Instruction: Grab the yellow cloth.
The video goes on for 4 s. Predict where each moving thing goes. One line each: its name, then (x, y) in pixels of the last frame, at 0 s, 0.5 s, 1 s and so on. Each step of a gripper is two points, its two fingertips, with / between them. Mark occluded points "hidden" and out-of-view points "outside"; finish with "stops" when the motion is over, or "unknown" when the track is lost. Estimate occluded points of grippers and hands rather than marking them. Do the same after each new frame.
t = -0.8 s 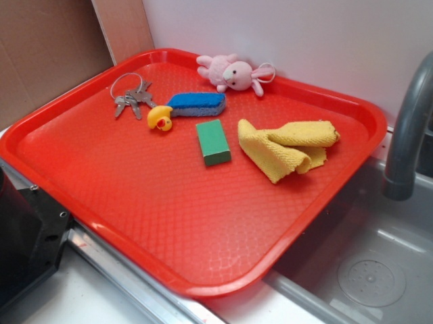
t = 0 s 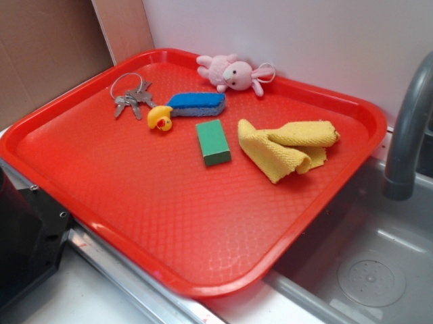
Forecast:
yellow cloth: (287, 146) (287, 146) (287, 146) (287, 146) (287, 145) (291, 142) (299, 140) (243, 108) (163, 71)
robot's right gripper: outside (106, 7)/(149, 18) (182, 22)/(204, 42) (206, 50)/(207, 88) (267, 103)/(275, 147) (297, 121)/(304, 159) (304, 130)/(309, 151) (256, 108)/(263, 118) (184, 62)/(195, 69)

